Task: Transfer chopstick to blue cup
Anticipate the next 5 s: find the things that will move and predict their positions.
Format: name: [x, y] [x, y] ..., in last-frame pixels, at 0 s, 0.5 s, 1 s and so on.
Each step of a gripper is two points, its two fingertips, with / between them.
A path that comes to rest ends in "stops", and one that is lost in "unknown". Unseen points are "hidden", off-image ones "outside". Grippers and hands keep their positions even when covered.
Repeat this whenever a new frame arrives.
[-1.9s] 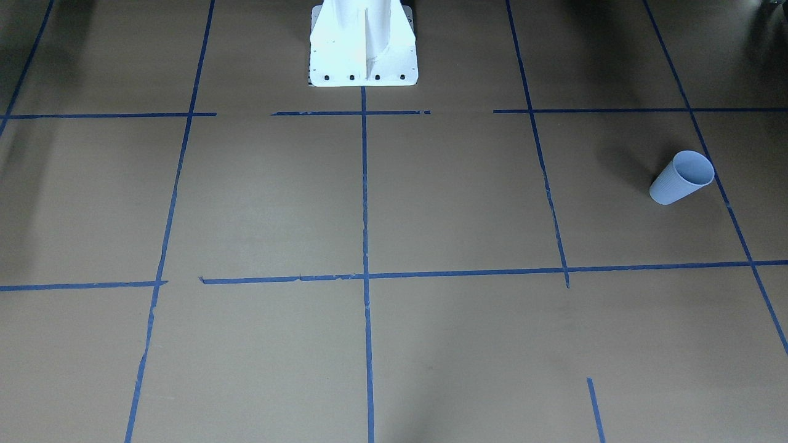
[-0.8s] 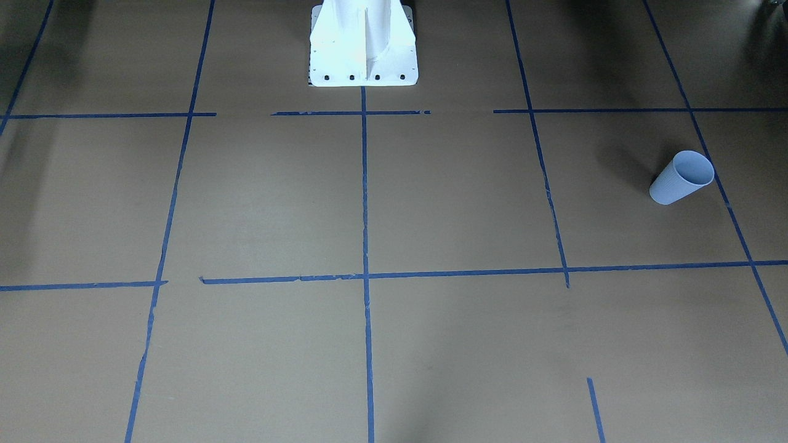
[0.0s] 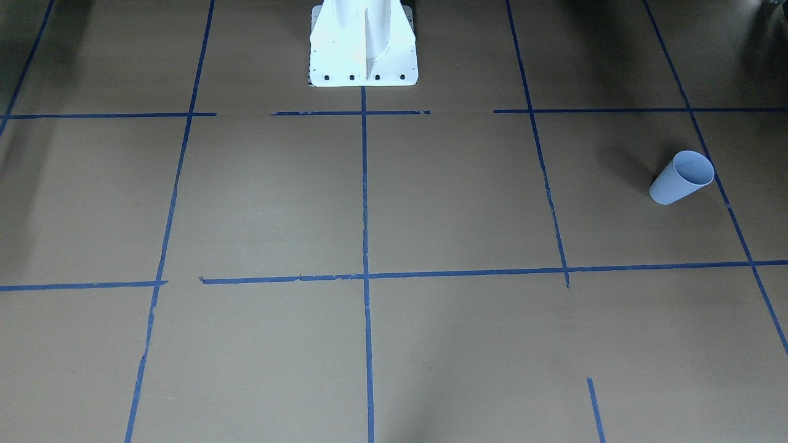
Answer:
blue cup: [681, 177] [681, 177] [680, 177] [671, 180] [661, 182] [569, 190] [462, 200] [363, 209] [361, 212] [366, 218] [367, 219]
robot's left gripper: outside outside/[750, 154] [743, 163]/[704, 164] [727, 171]/[699, 171] [695, 176]/[693, 176] [550, 161]/[548, 161] [407, 185]/[405, 185] [381, 198]/[379, 199] [381, 201]/[379, 201] [387, 203]/[380, 205] [418, 175]/[382, 181]

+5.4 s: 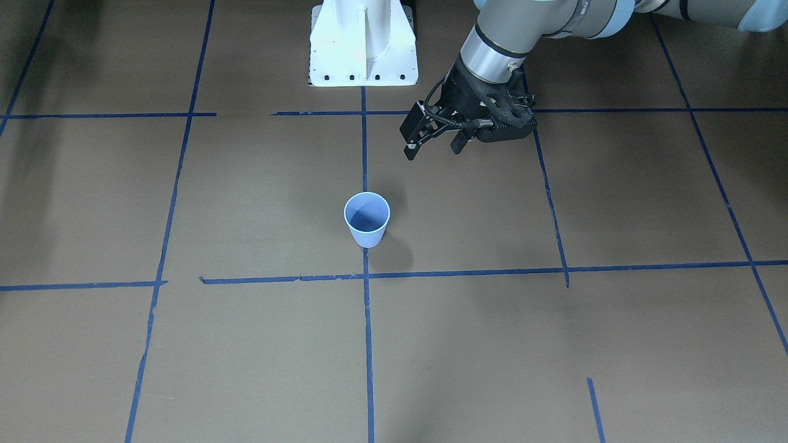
robot's left gripper: [452, 151]/[409, 157] [458, 149]/[416, 156] [459, 149]/[418, 156] [464, 150]/[424, 158] stops

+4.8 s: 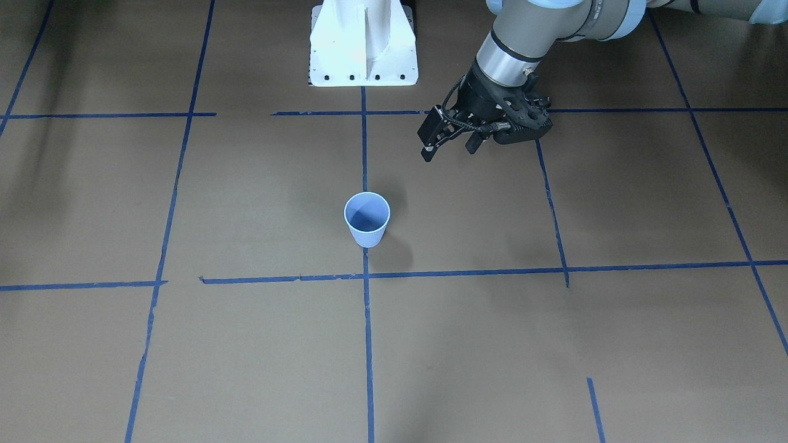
pink chopstick: hidden hidden [334, 161] [341, 169] [356, 184] [360, 186] stops
robot's left gripper: [468, 151]/[427, 157] [478, 152]/[438, 158] [485, 157]/[445, 162] [486, 158]/[447, 163] [489, 158]/[450, 164] [492, 159]/[454, 166] [540, 166]/[500, 171] [640, 154]/[599, 156] [753, 140]/[707, 135] outside outside/[787, 129]
robot's right gripper: outside [110, 94]/[108, 94] [292, 113]/[288, 112] [335, 127]/[331, 125] [351, 146]/[347, 144] [368, 162]/[352, 156] [314, 178]/[277, 160] [118, 191]/[83, 181] outside outside outside

